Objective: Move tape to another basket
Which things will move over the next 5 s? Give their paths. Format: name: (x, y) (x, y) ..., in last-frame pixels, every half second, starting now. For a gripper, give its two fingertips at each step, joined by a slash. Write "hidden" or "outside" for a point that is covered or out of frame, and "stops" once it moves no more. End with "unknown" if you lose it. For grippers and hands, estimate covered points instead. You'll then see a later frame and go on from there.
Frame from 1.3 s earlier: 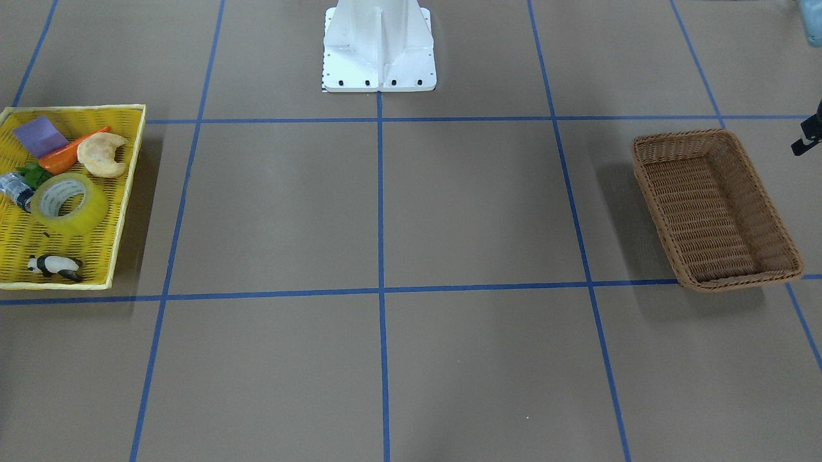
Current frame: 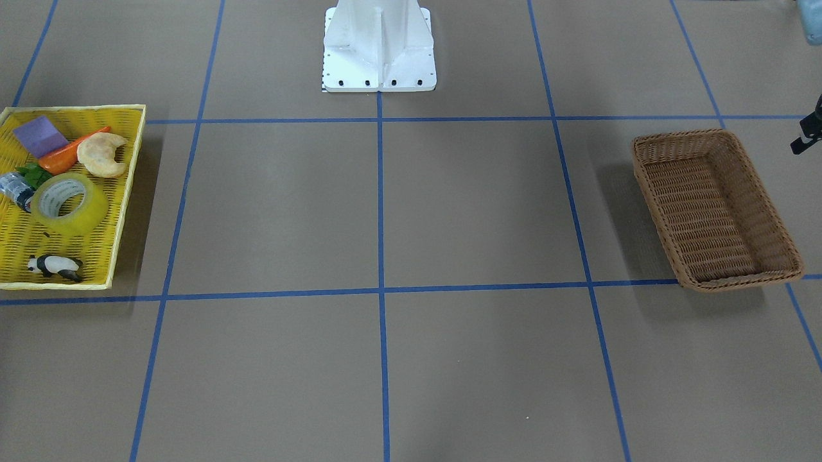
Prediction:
yellow tape roll: (68, 204) (68, 204) (68, 204) (68, 204) (68, 204) (68, 204) (68, 204) (68, 199) (58, 188) (71, 154) (86, 117)
robot's left gripper: outside/(796, 150) outside/(796, 150) outside/(796, 151) outside/(795, 152) outside/(795, 152) outside/(795, 152) outside/(795, 152) outside/(794, 152) outside/(794, 152) outside/(779, 148) (811, 161)/(769, 147)
robot's right gripper: outside outside outside (17, 196)/outside (43, 205)/outside (58, 199)/(14, 226) (60, 205)/(29, 225) (52, 210)/(43, 216) (40, 202)/(30, 209) (79, 167)/(73, 175) (100, 121)/(99, 129)

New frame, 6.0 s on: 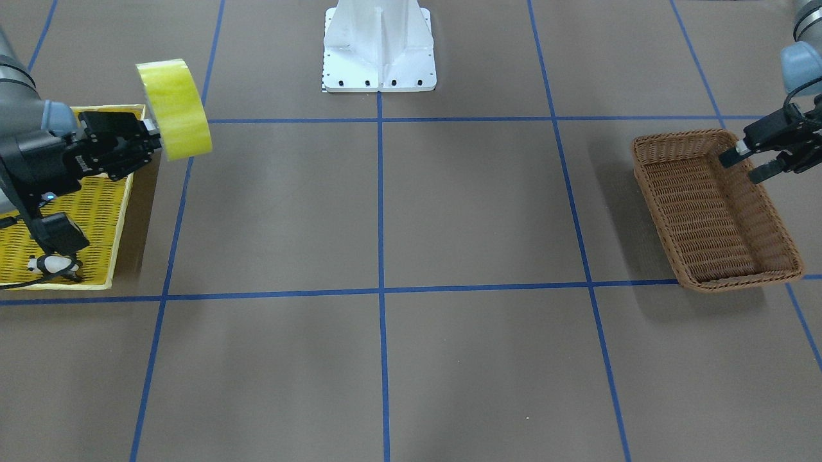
yellow tape roll: (175, 109) (191, 99) (210, 90) (270, 114) (322, 132) (360, 140) (380, 138) (392, 133) (403, 125) (413, 116) (421, 113)
robot's left gripper: (745, 179)/(717, 164) (692, 196)/(662, 179) (630, 199)/(601, 184) (580, 192)/(554, 179) (507, 176)/(491, 162) (472, 149)/(465, 132) (442, 128)/(437, 107) (425, 113)/(421, 89) (418, 109)/(416, 85) (413, 106)/(411, 89) (410, 98)/(409, 91)
robot's right gripper: (184, 127)/(186, 135) (233, 138)/(233, 145) (219, 104)/(222, 111) (276, 129)/(279, 135) (331, 144)/(333, 149) (370, 152)/(371, 157) (386, 151)/(386, 155) (396, 140)/(396, 144) (404, 130)/(404, 134) (411, 124)/(410, 129) (412, 125)/(411, 133)

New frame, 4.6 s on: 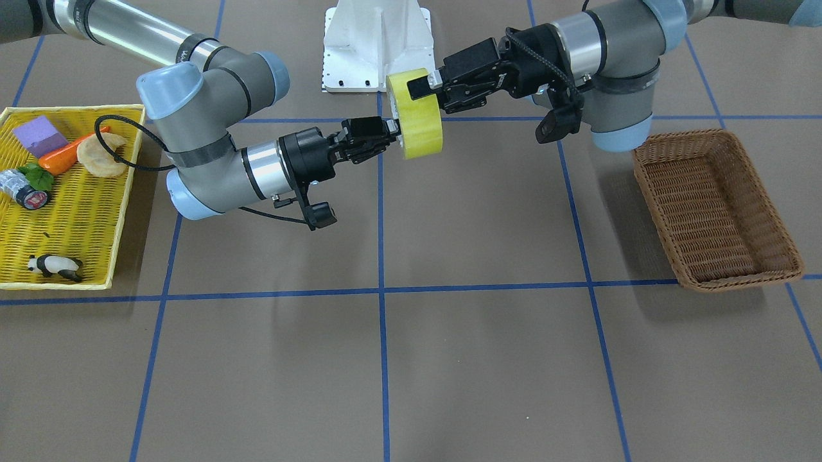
yellow tape roll: (415, 114) (423, 112) (430, 110) (465, 124) (537, 153) (626, 182) (670, 192) (712, 201) (730, 190) (730, 191) (723, 191)
robot's left gripper: (411, 105)/(410, 90) (411, 98)/(410, 91) (426, 99)/(426, 92) (460, 113)/(460, 107) (531, 147)/(531, 141) (614, 176)/(613, 170) (667, 193)/(664, 188) (708, 194)/(702, 191) (716, 187)/(709, 185) (714, 190)/(707, 189) (703, 190)/(695, 190)
robot's right gripper: (412, 124)/(411, 129) (411, 125)/(409, 134) (384, 121)/(384, 140) (338, 135)/(338, 163) (308, 160)/(303, 182) (276, 169)/(264, 180) (223, 173)/(206, 184) (178, 170)/(152, 184) (130, 172)/(97, 189) (92, 193)/(47, 209) (69, 205)/(16, 220)

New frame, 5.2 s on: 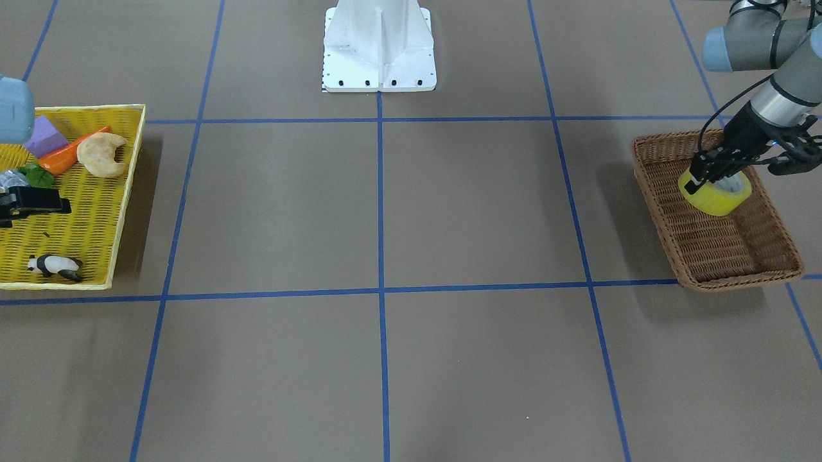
yellow tape roll: (714, 189) (711, 196) (707, 202) stops
robot's left gripper: (698, 189)/(690, 190) (691, 193)/(682, 194) (690, 204)/(681, 205) (695, 204)/(675, 207) (694, 188)/(652, 191) (689, 171)/(644, 173) (728, 159)/(673, 154) (796, 176)/(741, 167) outside/(772, 172) stops
robot's right gripper: (67, 206)/(14, 220) (65, 211)/(12, 224) (65, 218)/(12, 232) (66, 218)/(13, 232) (57, 197)/(5, 213) (39, 169)/outside outside outside outside stops

